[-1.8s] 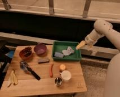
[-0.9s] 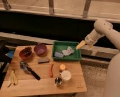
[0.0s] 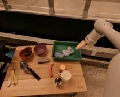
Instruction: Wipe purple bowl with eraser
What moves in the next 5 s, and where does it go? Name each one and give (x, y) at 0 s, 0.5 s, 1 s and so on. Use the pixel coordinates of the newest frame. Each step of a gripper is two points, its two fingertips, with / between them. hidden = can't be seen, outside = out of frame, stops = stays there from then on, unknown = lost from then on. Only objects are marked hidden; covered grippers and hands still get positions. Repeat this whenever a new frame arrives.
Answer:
robot's right gripper: (78, 49)/(88, 49) (78, 49)/(88, 49) (72, 47)/(82, 45) (61, 48)/(70, 44) (59, 49)/(69, 44) (51, 50)/(59, 42) (41, 53)/(49, 44) (37, 55)/(44, 45) (37, 56)/(43, 47) (38, 60)/(43, 51) (42, 58)/(48, 50)

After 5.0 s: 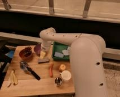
grey rectangular eraser: (43, 61) (43, 61) (43, 61) (43, 61) (43, 61) (43, 61) (43, 61) (43, 61) (42, 62) (43, 57) (46, 51)
robot's right gripper: (42, 58)/(48, 50) (42, 58)/(48, 50) (40, 58)/(45, 50) (40, 61)/(44, 52) (40, 63)/(44, 54) (39, 64)/(44, 56) (39, 65)/(44, 57) (39, 64)/(42, 59) (39, 62)/(40, 61) (40, 57)/(41, 56) (44, 51)/(44, 50)

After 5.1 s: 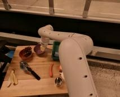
grey rectangular eraser: (47, 50) (47, 46) (46, 44) (43, 45) (42, 47) (40, 48) (40, 48) (40, 47) (40, 47) (40, 47) (40, 46)
robot's right gripper: (45, 49)/(45, 48) (45, 42)/(45, 42) (44, 43)/(45, 42) (42, 42)/(42, 42) (39, 43)/(39, 42) (37, 45)/(37, 45) (37, 47)/(38, 46) (39, 45)/(39, 45) (36, 45)/(36, 44) (37, 46)/(37, 45) (39, 44)/(39, 44)

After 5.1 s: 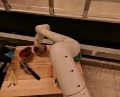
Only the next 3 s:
grey rectangular eraser: (40, 46) (35, 45) (38, 47) (40, 48) (39, 47) (39, 49) (39, 50)
robot's right gripper: (38, 44)/(38, 44) (33, 43)/(33, 42) (36, 45)/(36, 45) (38, 46)/(39, 45) (37, 45)/(37, 44) (37, 47)/(37, 47) (36, 47)/(37, 47)

